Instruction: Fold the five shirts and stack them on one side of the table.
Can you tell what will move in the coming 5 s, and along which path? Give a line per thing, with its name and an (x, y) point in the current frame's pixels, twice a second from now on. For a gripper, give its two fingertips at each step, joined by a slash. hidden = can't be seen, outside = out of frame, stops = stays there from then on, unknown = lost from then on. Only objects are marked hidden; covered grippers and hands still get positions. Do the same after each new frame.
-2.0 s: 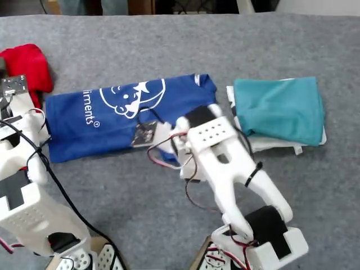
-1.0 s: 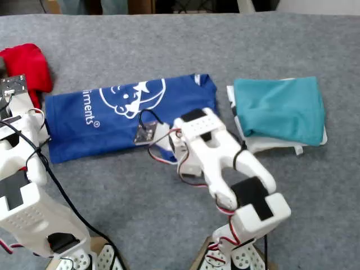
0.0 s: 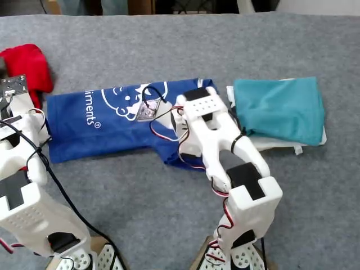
blue printed T-shirt: (137, 121) (137, 121) (137, 121) (137, 121) (137, 121) (137, 121) (135, 120) (132, 118) (130, 116) (129, 115) (129, 112)
right gripper: (187, 153)/(192, 150) (182, 159)/(190, 155) (180, 160)/(189, 156) (179, 161)/(187, 157) (179, 159)/(184, 156) (179, 155)/(184, 152) (174, 144)/(179, 142) (163, 126)/(167, 123) (151, 107)/(155, 104) (170, 94)/(174, 91) (178, 88)/(183, 85)

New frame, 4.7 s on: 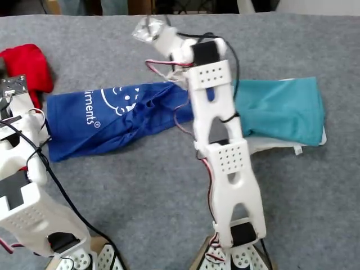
right gripper: (180, 89)/(184, 86) (177, 88)/(181, 85) (174, 86)/(178, 83) (174, 88)/(179, 85) (180, 100)/(185, 98) (180, 106)/(186, 104) (167, 100)/(173, 97) (152, 100)/(159, 96) (169, 96)/(175, 93) (186, 93)/(192, 91) (202, 92)/(207, 90)

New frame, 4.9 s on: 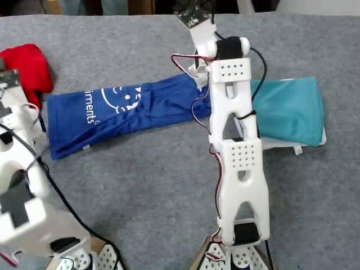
blue printed T-shirt: (130, 110) (131, 110) (132, 110) (132, 110) (132, 110) (132, 110) (132, 110) (132, 110) (132, 110) (133, 110) (141, 108)
left gripper: (38, 132)/(44, 130) (49, 134)/(55, 132) (61, 136)/(66, 134) (61, 142)/(66, 141) (63, 149)/(69, 148) (46, 137)/(54, 137) (45, 136)/(56, 134) (48, 134)/(62, 131) (53, 125)/(59, 124) (55, 116)/(60, 115) (82, 99)/(87, 98)
right gripper: (200, 91)/(205, 88) (207, 97)/(212, 95) (213, 104)/(219, 102) (208, 101)/(214, 99) (207, 98)/(212, 96) (205, 94)/(211, 92) (205, 93)/(210, 91) (204, 93)/(210, 91) (206, 89)/(211, 87) (213, 66)/(219, 64) (251, 59)/(258, 57)

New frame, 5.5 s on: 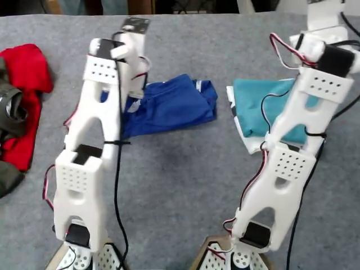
blue printed T-shirt: (158, 106) (167, 105) (175, 104) (178, 102) (181, 103) stops
left gripper: (134, 98)/(139, 98) (169, 98)/(174, 98) (199, 99)/(204, 99) (205, 100)/(211, 100) (211, 96)/(228, 88) (151, 69)/(165, 66) (149, 89)/(159, 87) (149, 95)/(157, 93) (146, 93)/(154, 92) (142, 93)/(149, 92) (142, 102)/(149, 101)
right gripper: (300, 60)/(307, 60) (303, 61)/(309, 61) (304, 61)/(311, 61) (305, 62)/(312, 62) (305, 62)/(312, 62) (261, 65)/(268, 64) (215, 89)/(222, 87) (210, 118)/(218, 116) (214, 117)/(222, 115) (216, 96)/(223, 94) (212, 83)/(219, 80)

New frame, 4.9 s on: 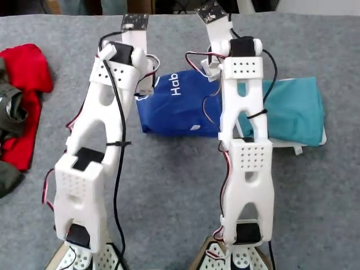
left gripper: (141, 98)/(147, 97) (146, 118)/(153, 118) (146, 128)/(153, 128) (142, 111)/(148, 111) (129, 103)/(137, 103) (91, 111)/(102, 110) (91, 111)/(102, 110) (91, 111)/(102, 110) (91, 111)/(102, 110) (99, 96)/(117, 91) (119, 92)/(140, 86)
right gripper: (214, 82)/(220, 79) (207, 85)/(214, 83) (205, 91)/(212, 89) (209, 84)/(216, 82) (211, 86)/(219, 83) (206, 115)/(223, 113) (200, 117)/(214, 114) (195, 118)/(205, 116) (192, 118)/(199, 116) stops

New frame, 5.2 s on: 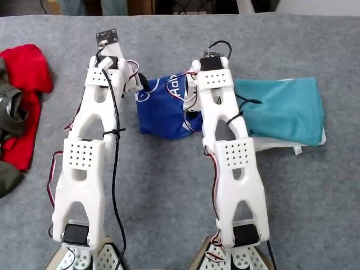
blue printed T-shirt: (179, 106) (179, 104) (178, 102) (179, 89) (203, 71) (254, 78) (302, 99) (302, 106) (302, 113) (298, 119) (286, 125)
left gripper: (128, 97)/(148, 91) (133, 94)/(147, 90) (138, 92)/(145, 89) (140, 77)/(145, 75) (161, 65)/(166, 61) (198, 71)/(205, 62) (225, 81)/(234, 66) (202, 74)/(211, 61) (178, 68)/(188, 57) (156, 61)/(166, 51) (134, 53)/(145, 43)
right gripper: (192, 118)/(198, 116) (191, 115)/(197, 114) (190, 113)/(196, 112) (193, 103)/(199, 101) (224, 85)/(229, 84) (276, 87)/(281, 87) (317, 99)/(323, 100) (297, 99)/(304, 100) (278, 99)/(286, 100) (262, 100)/(271, 102) (250, 105)/(260, 106)

